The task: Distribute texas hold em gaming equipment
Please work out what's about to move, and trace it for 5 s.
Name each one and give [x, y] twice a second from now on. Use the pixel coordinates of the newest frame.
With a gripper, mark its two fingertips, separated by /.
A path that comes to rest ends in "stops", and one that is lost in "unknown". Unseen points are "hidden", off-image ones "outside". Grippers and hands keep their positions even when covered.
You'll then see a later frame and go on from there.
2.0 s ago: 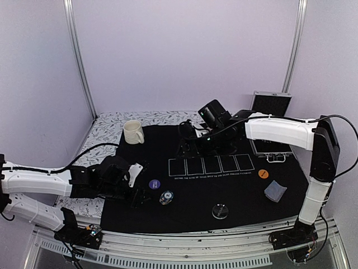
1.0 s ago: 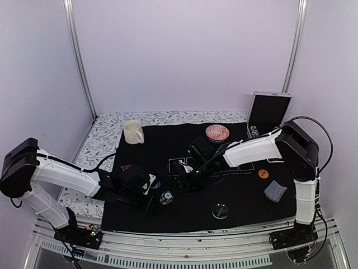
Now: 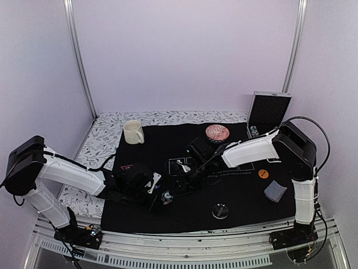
left gripper: [157, 210]/[162, 200] [157, 210]/[162, 199] [156, 208]/[165, 198] [159, 207]/[172, 200] [158, 207]/[173, 202] [157, 204]/[173, 200] [157, 202]/[172, 197] [157, 202]/[172, 198] [160, 197]/[173, 189] [158, 194]/[177, 187] [150, 197]/[183, 196]
right gripper: [173, 196]/[169, 189] [173, 196]/[169, 189] [182, 170]/[176, 165] [210, 160]/[203, 154] [223, 155]/[214, 150] [222, 156]/[214, 151] [222, 157]/[213, 151] [222, 157]/[214, 152] [224, 157]/[215, 152] [230, 159]/[222, 153] [238, 163]/[233, 155]

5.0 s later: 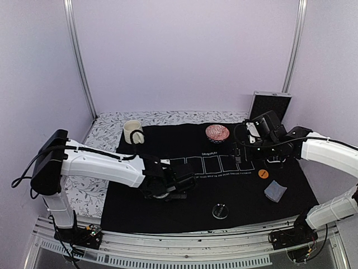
left gripper: [150, 197]/[183, 196] [148, 198]/[181, 197] [149, 199]/[180, 198] [152, 198]/[179, 197] [153, 197]/[178, 197] [153, 197]/[177, 196] [152, 190]/[181, 190] [151, 164]/[168, 158] [146, 139]/[148, 128] [138, 142]/[142, 133] [137, 148]/[142, 139]
right gripper: [238, 163]/[233, 155] [241, 166]/[235, 157] [241, 166]/[235, 157] [243, 166]/[238, 157] [245, 166]/[239, 157] [245, 166]/[239, 157] [253, 152]/[249, 141] [263, 134]/[259, 125] [272, 129]/[268, 123] [284, 141]/[278, 134] [287, 146]/[280, 142]

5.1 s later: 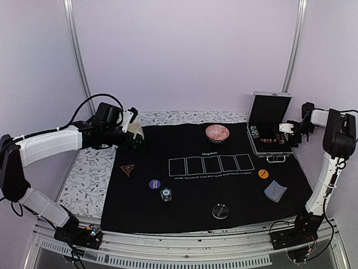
left gripper: [137, 149]/[142, 141] [135, 153]/[141, 145] [135, 155]/[141, 146] stops

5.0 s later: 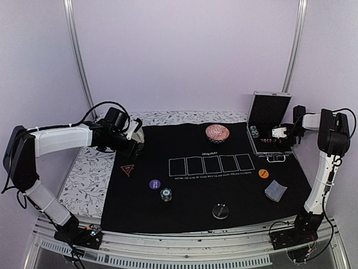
red and black poker chip stack: hidden hidden hidden hidden hidden hidden hidden hidden [274, 140] [256, 144] [238, 149]
right gripper: [284, 147]/[277, 145] [284, 147]/[277, 145] [284, 149]/[277, 146] [284, 149]/[277, 146] [284, 147]/[277, 145] [284, 147]/[277, 145] [284, 148]/[277, 145] [284, 146]/[277, 143] [276, 144]/[270, 140] [258, 148]/[252, 143] [239, 152]/[235, 146]

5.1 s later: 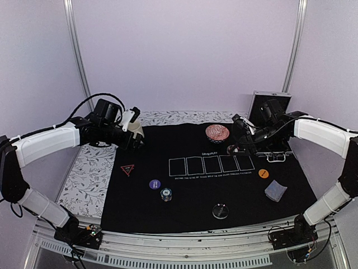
red and black poker chip stack: [233, 150] [232, 172] [229, 180] [232, 183] [240, 184] [246, 181] stops
left gripper: [136, 150]/[143, 142] [150, 160]/[158, 152] [176, 177]/[185, 170] [201, 191]/[210, 184] [219, 200]/[229, 193] [224, 198]/[235, 192] [228, 191]/[238, 184] [232, 191]/[242, 184] stops
right gripper: [234, 154]/[230, 147] [233, 175]/[229, 169] [232, 182]/[227, 177] [235, 185]/[230, 180] [243, 186]/[238, 180] [249, 183]/[244, 178] [249, 183]/[244, 177] [249, 182]/[244, 176] stops

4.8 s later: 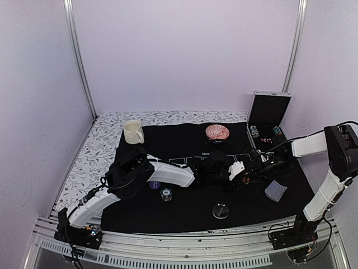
left gripper: [233, 191]/[243, 184] [232, 191]/[243, 184] [232, 191]/[243, 184] [232, 191]/[243, 184] [232, 191]/[243, 184] [232, 191]/[244, 184] [231, 191]/[246, 184] [228, 191]/[245, 184] [228, 191]/[245, 185] [229, 191]/[245, 185] [224, 195]/[240, 189]
right gripper: [249, 181]/[244, 175] [251, 180]/[245, 173] [251, 180]/[245, 173] [251, 179]/[245, 172] [252, 179]/[246, 171] [255, 175]/[250, 167] [257, 166]/[252, 159] [257, 166]/[252, 159] [257, 166]/[252, 159] [258, 166]/[253, 159] [264, 138]/[260, 131]

